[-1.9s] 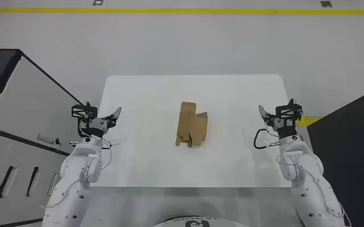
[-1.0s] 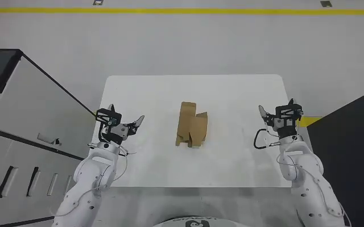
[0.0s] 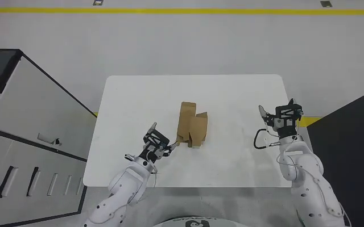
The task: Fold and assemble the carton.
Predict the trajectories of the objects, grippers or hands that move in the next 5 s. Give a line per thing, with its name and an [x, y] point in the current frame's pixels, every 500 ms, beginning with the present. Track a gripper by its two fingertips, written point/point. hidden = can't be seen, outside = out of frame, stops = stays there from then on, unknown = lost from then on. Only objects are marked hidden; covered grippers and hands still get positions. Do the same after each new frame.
robot's left gripper: [154, 123]/[181, 144] [162, 124]/[187, 145] [165, 125]/[187, 145] [171, 126]/[190, 147] [170, 127]/[188, 148] [173, 129]/[191, 150] [180, 131]/[189, 144] [183, 132]/[192, 145] [184, 131]/[193, 141] [185, 134]/[189, 138] [187, 130]/[187, 131]

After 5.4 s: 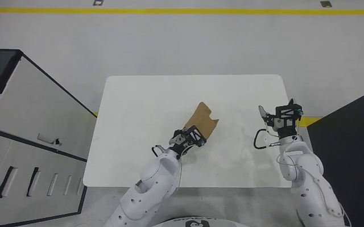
brown cardboard carton: [200, 124] [204, 125] [209, 126] [212, 132] [214, 136] [214, 140] [214, 143] stops
robot's left gripper: [191, 128]/[191, 129] [194, 128]/[194, 128] [197, 129]/[197, 130] [199, 131]/[199, 131] [201, 134]/[201, 135] [201, 137]/[201, 138] [202, 139]/[202, 139] [201, 138]/[201, 138] [199, 135]/[199, 135] [202, 137]/[202, 138] [204, 138]/[204, 138]
robot's right gripper: [256, 107]/[293, 101] [252, 110]/[287, 100] [248, 124]/[273, 101] [244, 136]/[259, 111] [241, 141]/[246, 118] [237, 142]/[237, 125] [239, 141]/[233, 130] [241, 139]/[233, 131] [245, 139]/[236, 136] [237, 144]/[229, 141] [230, 146]/[224, 143]

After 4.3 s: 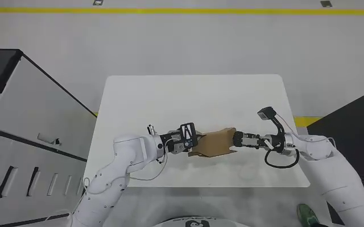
brown cardboard carton: [213, 143] [214, 144] [215, 145] [216, 146] [219, 146] [222, 143] [224, 140] [228, 138] [229, 135] [227, 134] [224, 135]
robot's left gripper: [201, 136]/[201, 137] [203, 138]/[203, 138] [204, 138]/[204, 138] [204, 138]/[204, 139] [200, 125]/[205, 149] [187, 114]/[199, 152] [183, 113]/[197, 151] [181, 116]/[194, 149] [190, 134]/[191, 134] [198, 138]/[198, 138] [204, 138]/[204, 139]
robot's right gripper: [242, 142]/[233, 139] [231, 145]/[225, 143] [225, 147]/[221, 144] [221, 146]/[221, 146] [221, 146]/[220, 146] [226, 142]/[226, 142] [227, 140]/[226, 140] [232, 137]/[232, 137] [237, 131]/[237, 131] [233, 131]/[233, 131] [229, 131]/[229, 132]

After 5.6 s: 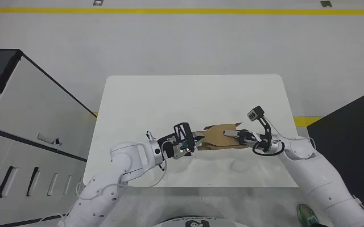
robot's left gripper: [205, 138]/[205, 139] [198, 133]/[198, 134] [199, 138]/[199, 138] [206, 139]/[206, 139] [212, 142]/[212, 142] [214, 138]/[214, 139] [204, 135]/[204, 135] [208, 141]/[209, 141] [209, 142]/[209, 142] [204, 137]/[205, 137] [213, 143]/[213, 143]

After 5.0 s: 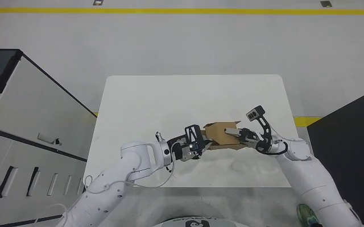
brown cardboard carton: [221, 136] [222, 135] [223, 134] [222, 133] [222, 133] [221, 134] [219, 135] [221, 133] [224, 136] [222, 143] [220, 150]
robot's left gripper: [213, 143]/[213, 143] [214, 145]/[215, 146] [216, 147]/[216, 147] [214, 146]/[214, 146] [214, 146]/[214, 147] [216, 149]/[216, 149] [220, 152]/[220, 153] [210, 143]/[210, 144] [202, 139]/[202, 139] [207, 142]/[207, 143] [205, 141]/[205, 142]
robot's right gripper: [223, 131]/[223, 132] [224, 128]/[224, 128] [223, 126]/[222, 126] [222, 126]/[222, 126] [221, 125]/[221, 126] [219, 125]/[219, 125] [216, 128]/[216, 128] [222, 129]/[222, 130] [226, 134]/[226, 134] [222, 144]/[222, 144] [221, 149]/[221, 149]

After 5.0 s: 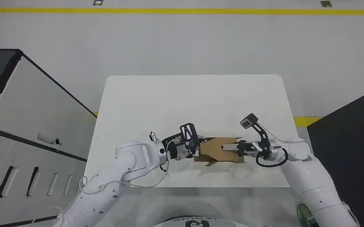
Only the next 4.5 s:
brown cardboard carton: [220, 150] [218, 154] [219, 157] [219, 158] [220, 159] [220, 160] [220, 161] [220, 157] [224, 151] [230, 147]
robot's left gripper: [205, 141]/[205, 142] [205, 140]/[205, 141] [207, 141]/[207, 141] [207, 141]/[207, 141] [211, 143]/[211, 143] [212, 144]/[212, 145] [212, 143]/[212, 143] [205, 134]/[205, 134] [194, 127]/[194, 128] [194, 126]/[194, 126]
robot's right gripper: [221, 149]/[221, 149] [219, 153]/[219, 153] [217, 157]/[217, 157] [216, 159]/[216, 159] [214, 162]/[214, 162] [213, 162]/[213, 162] [213, 161]/[213, 161] [216, 158]/[216, 158] [225, 149]/[225, 149] [229, 149]/[228, 149]

